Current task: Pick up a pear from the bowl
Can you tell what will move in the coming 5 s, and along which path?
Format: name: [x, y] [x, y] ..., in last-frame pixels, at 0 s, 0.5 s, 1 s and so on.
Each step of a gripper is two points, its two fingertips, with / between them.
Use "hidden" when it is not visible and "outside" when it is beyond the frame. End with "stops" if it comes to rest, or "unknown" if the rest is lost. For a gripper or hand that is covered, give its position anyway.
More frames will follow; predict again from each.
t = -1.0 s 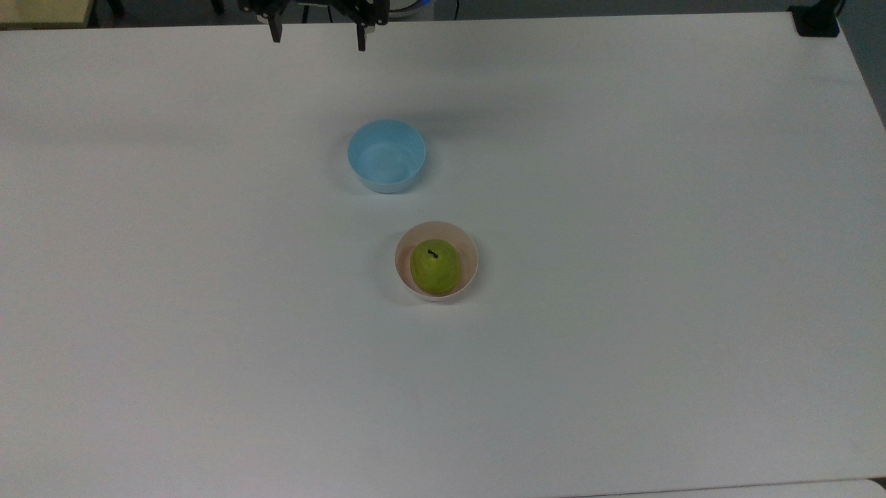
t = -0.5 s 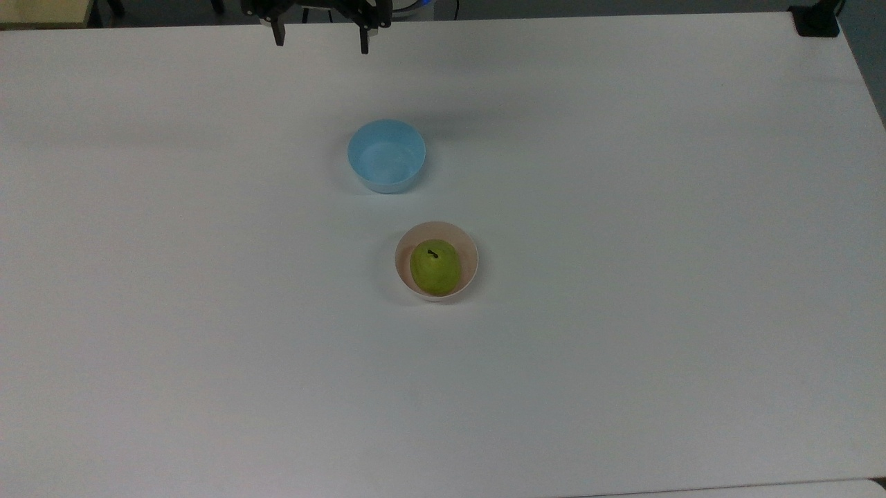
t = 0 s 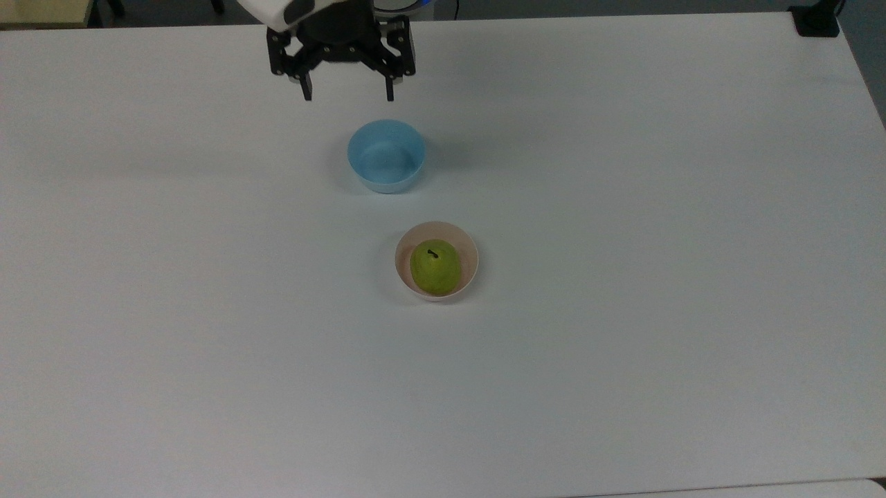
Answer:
green pear: [435, 267] [435, 267] [435, 267] [435, 267] [437, 267] [439, 268] [426, 242] [364, 236] [287, 249] [275, 266] [271, 264]
gripper: [313, 96]/[386, 96] [366, 187]/[432, 181] [392, 245]/[455, 236] [406, 259]/[468, 249] [416, 268]/[463, 260] [421, 270]/[458, 263] [410, 239]/[450, 233] [354, 233]/[395, 230] [263, 247]/[303, 250] [251, 263]/[294, 266] [239, 238]/[306, 243]

